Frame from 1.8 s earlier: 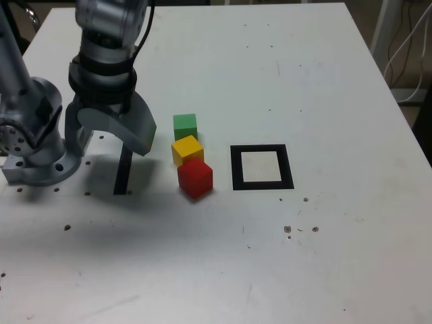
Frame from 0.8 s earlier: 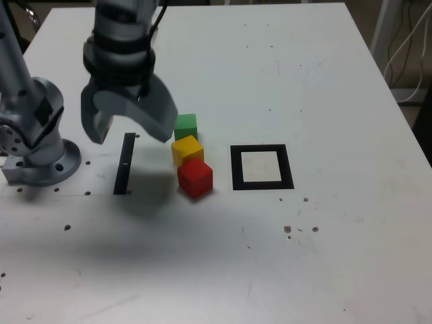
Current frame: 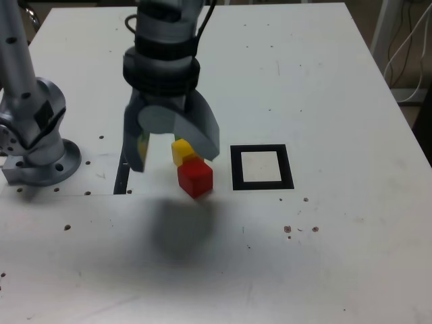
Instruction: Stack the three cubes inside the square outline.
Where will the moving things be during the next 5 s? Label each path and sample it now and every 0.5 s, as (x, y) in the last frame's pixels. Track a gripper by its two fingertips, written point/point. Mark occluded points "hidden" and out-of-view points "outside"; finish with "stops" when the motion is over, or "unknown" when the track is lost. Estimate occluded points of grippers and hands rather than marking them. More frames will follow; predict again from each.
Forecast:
red cube: (195, 178) (195, 178) (195, 178) (189, 179) (193, 173) (209, 164) (236, 154) (249, 151) (257, 155) (259, 156) (260, 158)
gripper: (207, 168)/(143, 157) (224, 182)/(163, 184) (218, 191)/(167, 193) (204, 192)/(174, 194) (199, 193)/(183, 194) (212, 175)/(195, 176) (243, 169)/(227, 168) (257, 164)/(241, 163) (273, 169)/(247, 167) (286, 174)/(246, 170) (290, 174)/(244, 168)

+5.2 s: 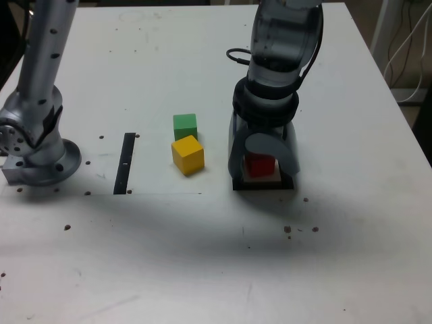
yellow cube: (188, 155) (188, 155) (188, 155) (188, 155) (189, 155) (190, 153) (189, 141) (215, 111) (257, 125) (262, 144) (261, 143)
gripper: (297, 174)/(242, 167) (289, 154)/(229, 148) (235, 147)/(174, 147) (215, 158)/(160, 161) (208, 163)/(163, 166) (196, 166)/(173, 168) (190, 158)/(176, 159) (219, 122)/(203, 123) (259, 135)/(243, 135) (265, 155)/(248, 154) (265, 153)/(248, 153)

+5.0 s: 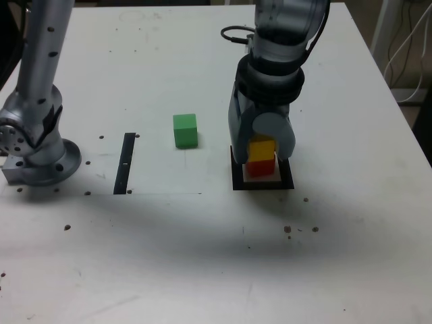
green cube: (186, 131) (186, 131) (186, 131) (186, 131) (186, 131) (186, 131) (186, 131) (187, 108) (219, 83) (259, 103) (263, 118)
gripper: (265, 153)/(248, 153) (289, 152)/(247, 150) (296, 140)/(238, 138) (244, 105)/(186, 99) (213, 128)/(160, 123) (200, 135)/(166, 131) (191, 138)/(174, 136) (179, 118)/(170, 117) (209, 84)/(200, 83) (265, 112)/(255, 111) (261, 123)/(249, 120)

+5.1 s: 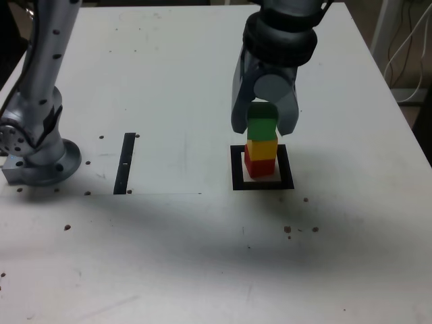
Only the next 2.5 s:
gripper: (261, 126)/(248, 123) (269, 127)/(248, 123) (303, 137)/(245, 125) (307, 122)/(245, 111) (242, 83)/(174, 75) (181, 130)/(120, 117)

